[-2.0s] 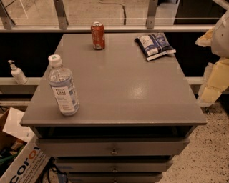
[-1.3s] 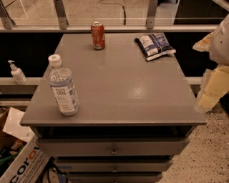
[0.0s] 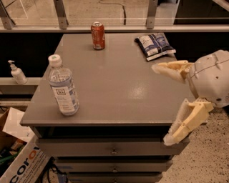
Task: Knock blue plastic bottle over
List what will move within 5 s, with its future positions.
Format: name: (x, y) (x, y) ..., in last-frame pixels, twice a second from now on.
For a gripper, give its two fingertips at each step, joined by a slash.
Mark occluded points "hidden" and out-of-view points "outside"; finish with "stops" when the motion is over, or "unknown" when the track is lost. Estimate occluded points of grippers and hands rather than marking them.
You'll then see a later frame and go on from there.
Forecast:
robot gripper: (166, 142)/(153, 68) (156, 129)/(150, 61) (142, 121)/(144, 63) (123, 115)/(133, 63) (98, 111)/(118, 62) (96, 111)/(117, 62) (88, 110)/(111, 62) (75, 109)/(100, 63) (59, 108)/(85, 62) (44, 106)/(70, 63) (37, 102)/(60, 66)

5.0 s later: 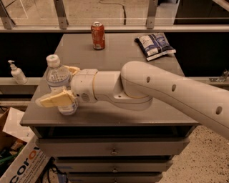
clear plastic bottle with blue label: (62, 87) (60, 86) (77, 77) (102, 63) (112, 58) (108, 61) (92, 75) (98, 82) (105, 83) (106, 86) (101, 93)
robot gripper: (37, 102)/(60, 66) (37, 99)/(55, 72) (57, 87)/(72, 66) (85, 73)/(98, 54) (96, 70)/(106, 50) (94, 75)/(102, 55) (83, 89)/(89, 69) (91, 95)/(95, 76) (98, 96)/(101, 78) (100, 99)/(104, 77) (98, 106)/(103, 76)

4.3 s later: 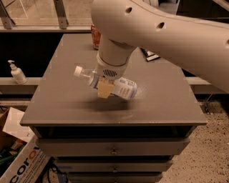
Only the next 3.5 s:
clear plastic bottle with blue label: (108, 84) (103, 91) (97, 98) (94, 105) stops
robot gripper: (101, 96)/(104, 78) (99, 103)/(104, 77) (97, 110)/(103, 75) (95, 115)/(103, 75) (96, 116)/(105, 77) (99, 117)/(112, 78) (106, 119)/(125, 76) (114, 121)/(138, 75)

